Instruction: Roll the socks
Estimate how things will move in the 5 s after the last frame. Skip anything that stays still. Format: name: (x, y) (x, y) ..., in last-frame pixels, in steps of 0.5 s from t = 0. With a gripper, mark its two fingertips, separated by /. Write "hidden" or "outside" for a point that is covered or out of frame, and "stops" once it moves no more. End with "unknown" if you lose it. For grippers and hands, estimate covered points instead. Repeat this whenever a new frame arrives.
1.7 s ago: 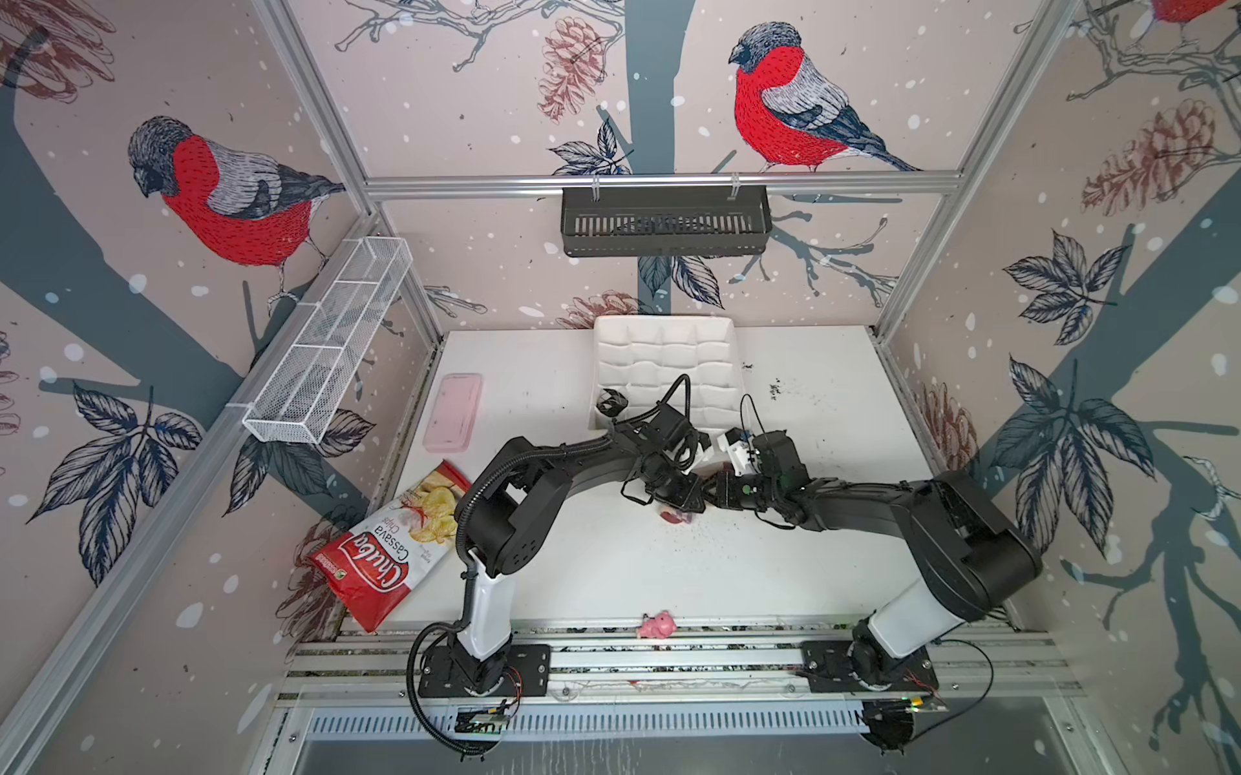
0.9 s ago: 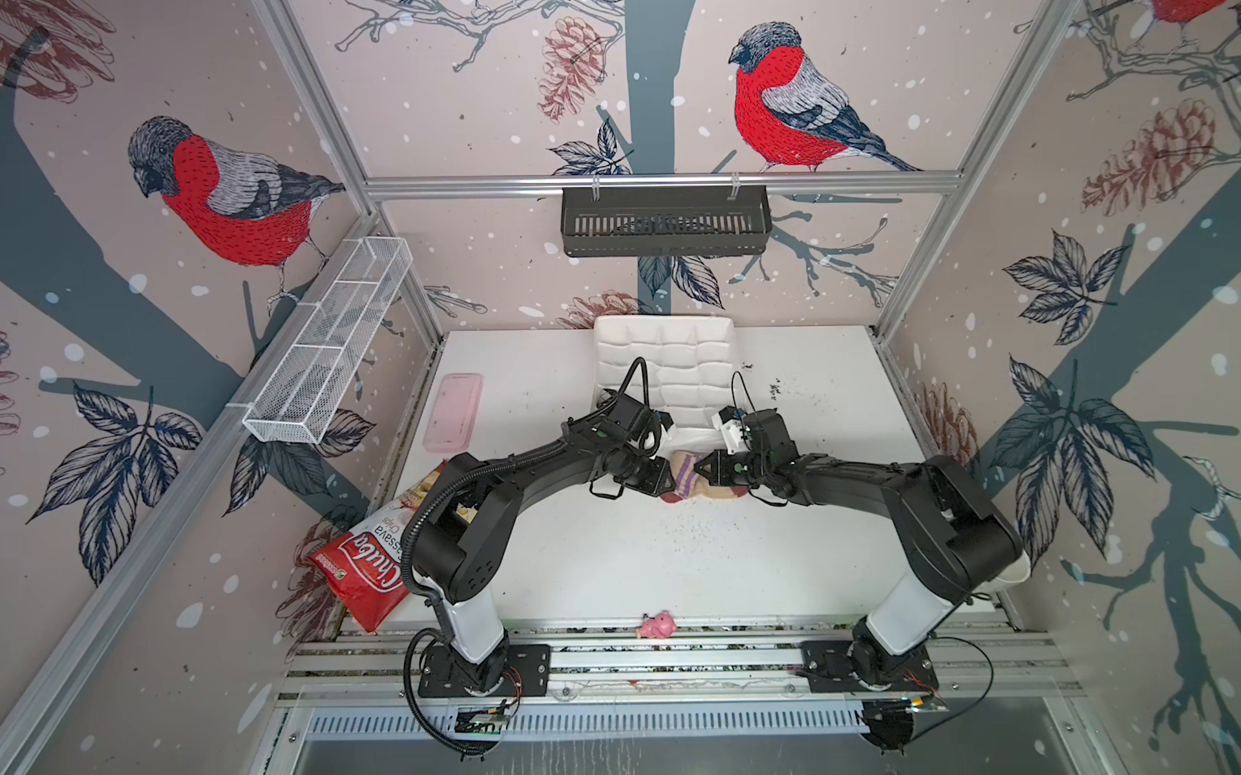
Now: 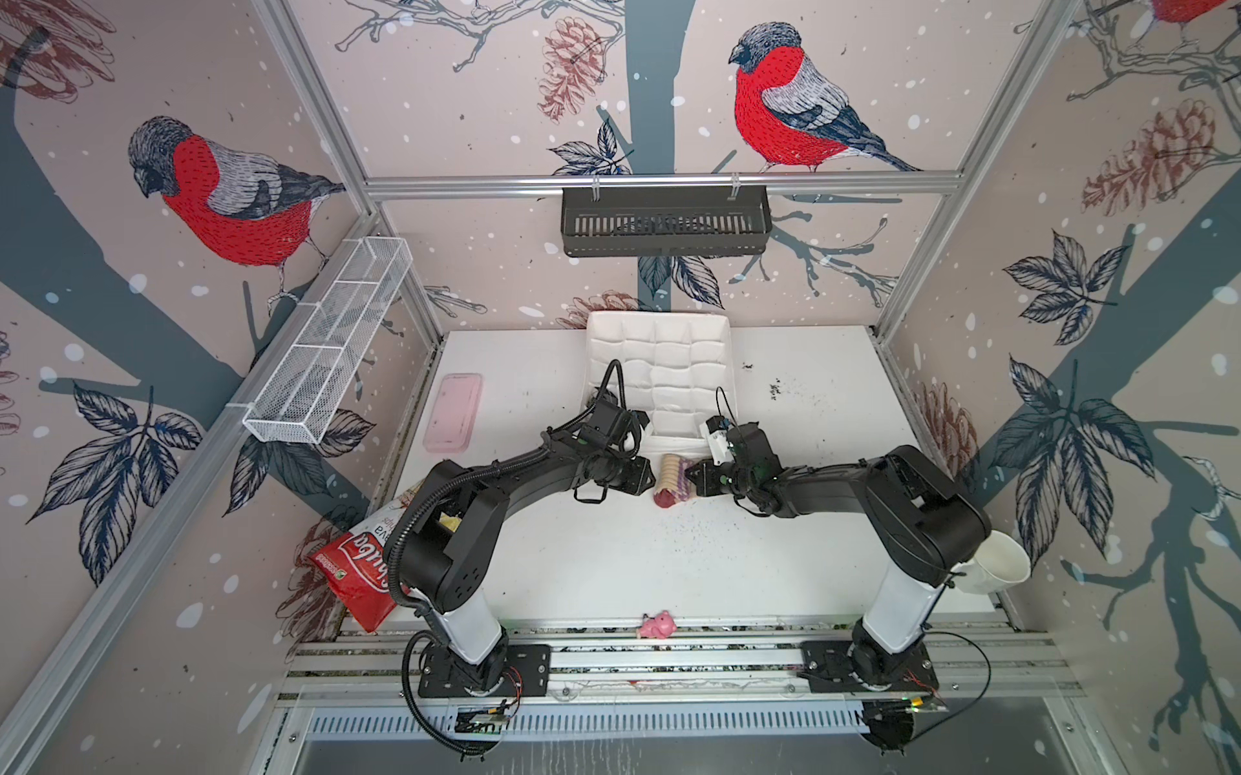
white divided organizer box: (659, 372) (679, 378) (698, 383) (691, 376) stops
black and white rolled sock: (605, 397) (619, 394) (632, 391) (631, 385) (632, 374) stops
robot's left gripper: (644, 480)/(653, 482) (657, 461)/(665, 463) (679, 460)/(687, 461) (689, 448)/(697, 449) (677, 428)/(685, 429) (652, 474)/(668, 477) (655, 489)/(670, 492) (665, 497)/(670, 498) (661, 495)/(664, 496) (648, 491)/(651, 491) (642, 483)/(645, 483)
robot's right gripper: (689, 476)/(689, 476) (694, 484)/(695, 484) (697, 488)/(697, 488) (700, 493)/(701, 493) (695, 488)/(696, 487) (688, 482)/(689, 482) (686, 480)/(687, 480) (682, 482)/(683, 481) (699, 466)/(705, 466) (699, 476)/(701, 476) (696, 503)/(698, 503)

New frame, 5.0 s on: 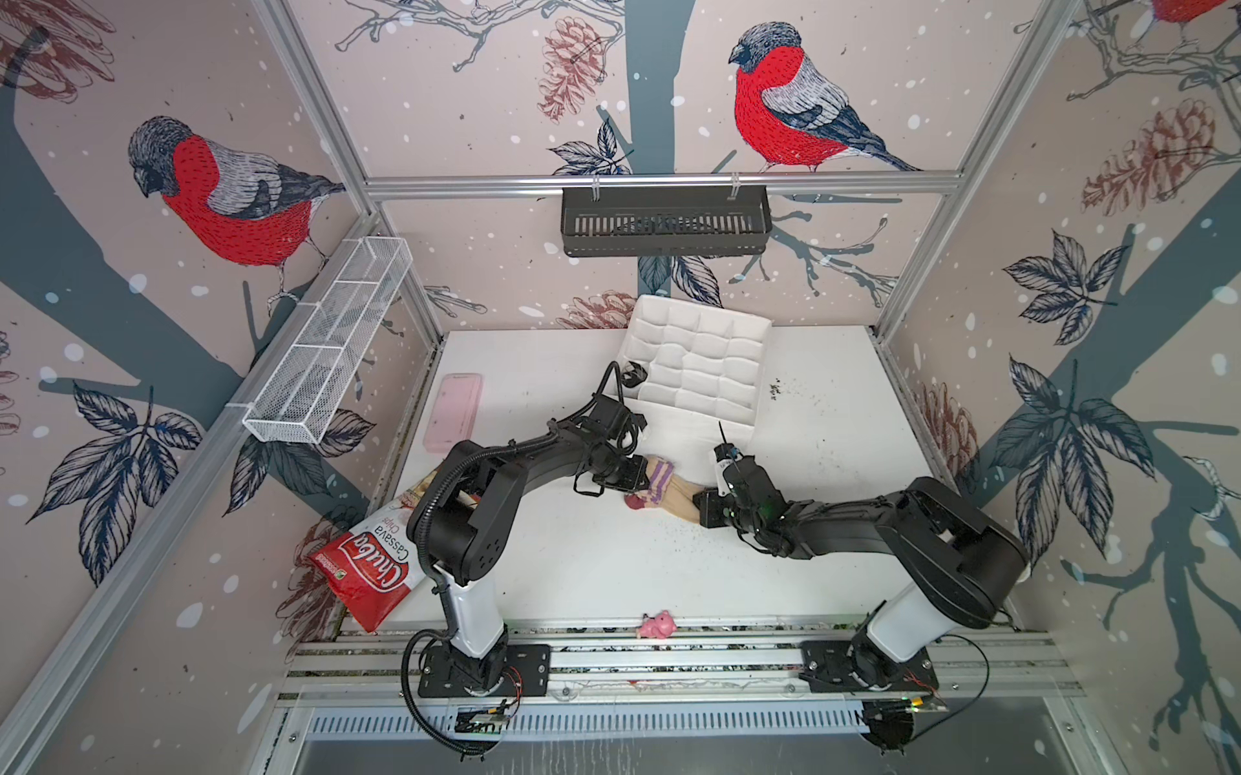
striped beige and maroon sock: (671, 490) (677, 501) (681, 508) (682, 510) (685, 510) (688, 510) (691, 508) (694, 507) (697, 504) (706, 500) (710, 498)
robot's left gripper: (643, 484)/(646, 484) (652, 488)/(655, 490) (654, 492)/(657, 494) (658, 493)/(661, 495) (668, 500)/(678, 507) (681, 500)/(689, 505) (691, 508)/(693, 509) (691, 506)/(692, 506) (697, 503)/(697, 503) (699, 499)/(699, 499) (709, 500)/(710, 500)
robot's right gripper: (696, 503)/(698, 503) (696, 502)/(698, 502) (695, 505)/(700, 505) (679, 500)/(683, 501) (678, 497)/(681, 498) (680, 497)/(683, 497) (684, 495)/(690, 496) (685, 496)/(691, 496) (697, 503)/(698, 503) (716, 486)/(723, 486) (709, 485)/(715, 486)

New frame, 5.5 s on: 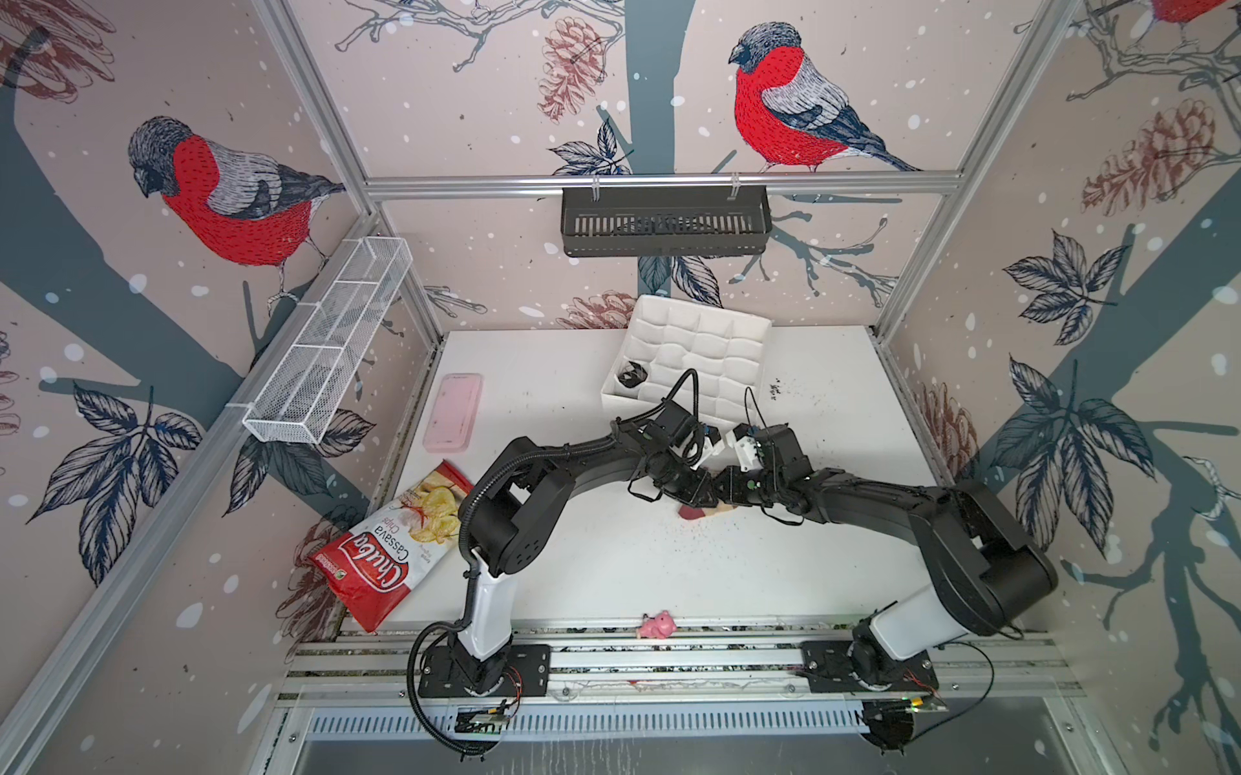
robot's left gripper: (708, 500)/(716, 503) (679, 482)/(692, 486) (686, 487)/(699, 489) (695, 492)/(709, 494) (707, 495)/(707, 495) (705, 493)/(708, 493) (704, 493)/(707, 494) (704, 493)/(707, 494) (706, 492)/(709, 492) (707, 491)/(710, 492) (697, 495)/(705, 495)
robot's right gripper: (708, 485)/(712, 485) (716, 484)/(720, 485) (716, 485)/(720, 486) (714, 486)/(718, 486) (713, 485)/(716, 486) (731, 466)/(746, 471) (735, 477)/(750, 483) (733, 478)/(737, 480) (734, 474)/(734, 474) (716, 481)/(716, 481) (707, 485)/(708, 486)

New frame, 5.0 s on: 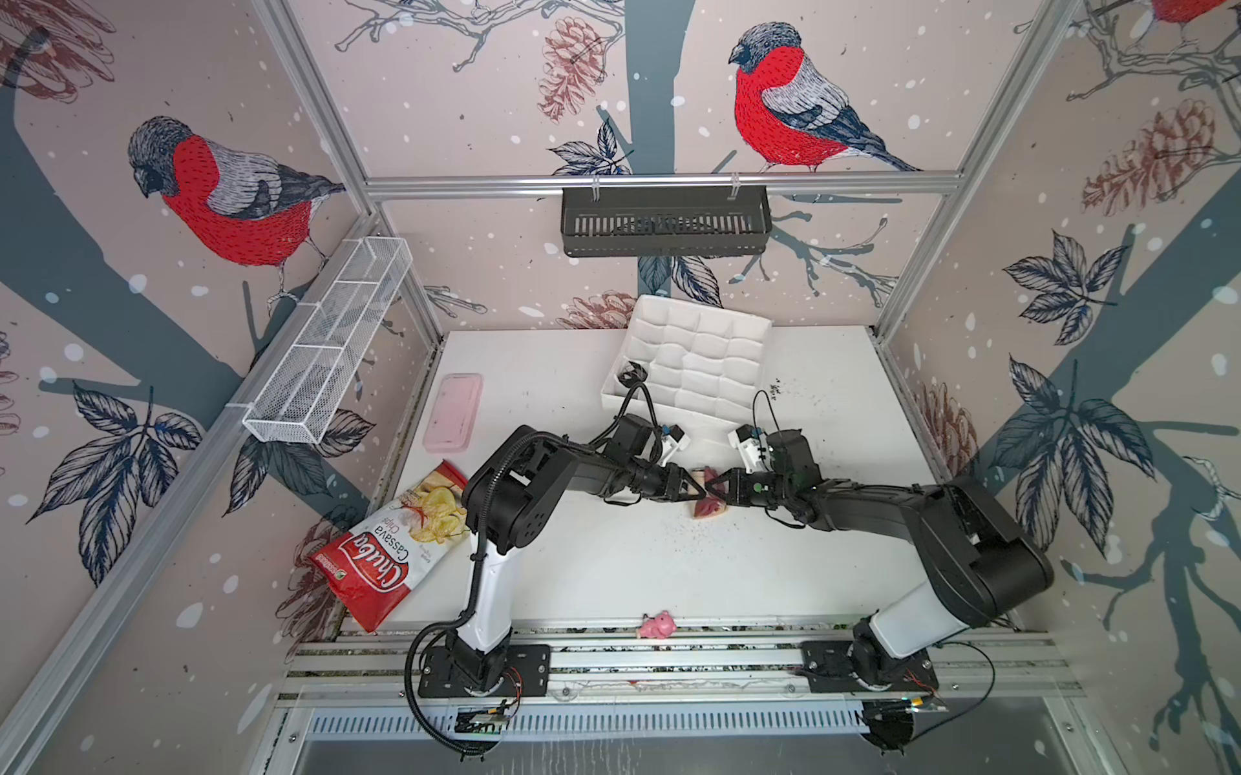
striped beige and maroon sock: (708, 494) (701, 494) (699, 499) (702, 515) (705, 525) (705, 524) (702, 520) (702, 512) stops
robot's left gripper: (697, 495)/(705, 495) (693, 488)/(700, 485) (697, 479)/(704, 478) (715, 494)/(720, 494) (732, 511)/(733, 511) (724, 508)/(726, 508) (720, 503)/(723, 502) (714, 489)/(718, 488) (715, 488)/(718, 485) (708, 472)/(713, 472) (705, 484)/(709, 484)
robot's right gripper: (707, 485)/(708, 486) (703, 490)/(704, 490) (700, 500)/(703, 500) (711, 513)/(713, 514) (722, 507)/(727, 510) (735, 498)/(738, 499) (715, 505)/(716, 505) (702, 497)/(703, 498) (711, 501)/(712, 501) (712, 500)/(713, 500) (707, 483)/(721, 485)

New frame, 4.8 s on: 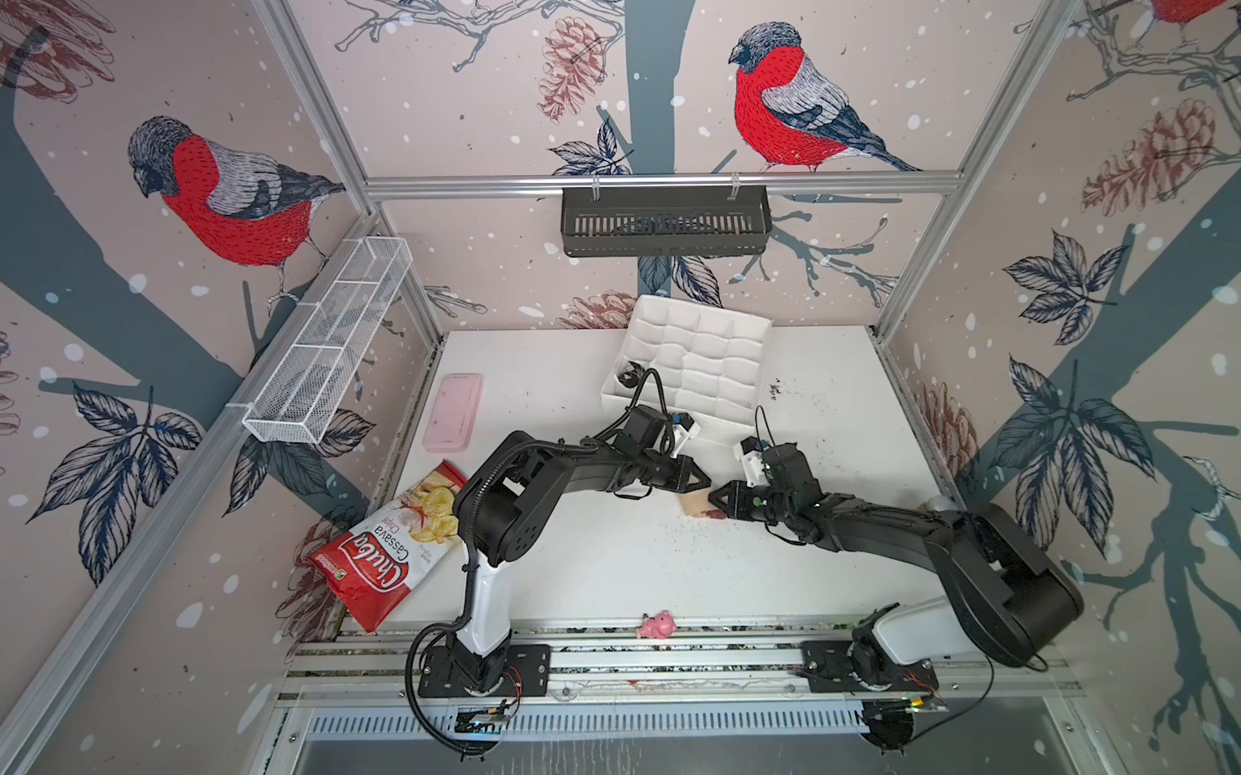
striped beige and maroon sock: (704, 502) (704, 502) (702, 500) (700, 497) (699, 494) (698, 492) (698, 490) hidden hidden hidden (743, 404)
robot's left gripper: (705, 483)/(709, 484) (706, 484)/(709, 485) (701, 484)/(704, 485) (701, 482)/(704, 482) (698, 477)/(702, 475) (699, 477)/(702, 476) (687, 434)/(692, 435) (636, 394)/(646, 395) (596, 368)/(609, 368) stops
robot's right gripper: (710, 495)/(714, 496) (713, 478)/(732, 480) (702, 486)/(718, 489) (693, 489)/(707, 491) (688, 491)/(700, 492) (691, 491)/(693, 492) (706, 480)/(710, 480) (753, 397)/(758, 397) (764, 369)/(770, 369) (741, 383)/(746, 382) (735, 391)/(740, 390)

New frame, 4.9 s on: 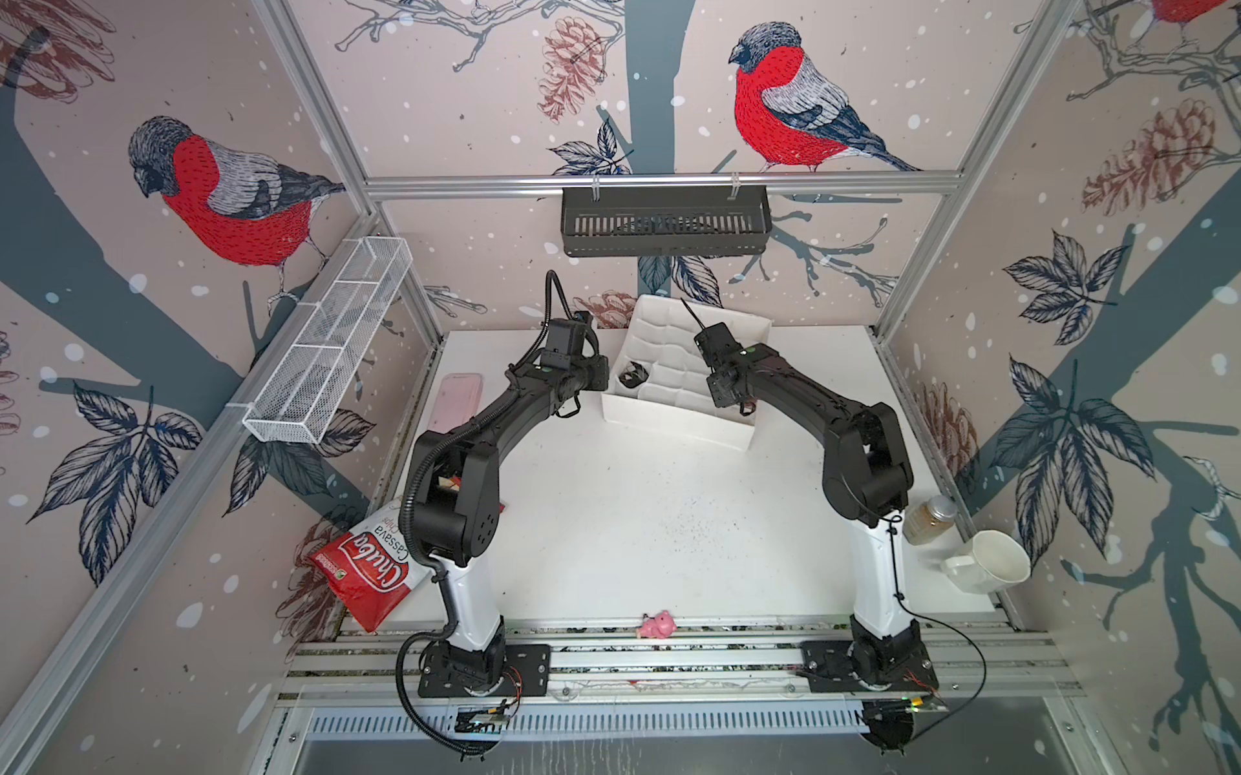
white divided organizer box: (686, 370) (686, 370) (685, 367) (686, 369) (686, 371) (684, 387) (681, 412) (683, 426) (686, 441) (686, 449) (685, 451)
black and white rolled sock: (632, 374) (632, 374) (632, 371) (633, 372) (635, 375) (633, 397) (627, 431) (626, 449) (626, 459) stops
robot's left gripper: (594, 367)/(606, 368) (595, 369)/(606, 369) (598, 367)/(608, 368) (594, 362)/(608, 363) (608, 361)/(625, 363) (618, 365)/(619, 366) (606, 425)/(607, 425) (605, 452)/(605, 452) stops
robot's right gripper: (737, 388)/(742, 387) (728, 403)/(733, 402) (726, 394)/(730, 393) (730, 398)/(734, 397) (731, 400)/(736, 399) (734, 405)/(738, 404) (737, 428)/(741, 426) (736, 426)/(741, 425) (758, 386)/(763, 385) (771, 374)/(777, 372) (749, 394)/(754, 393)

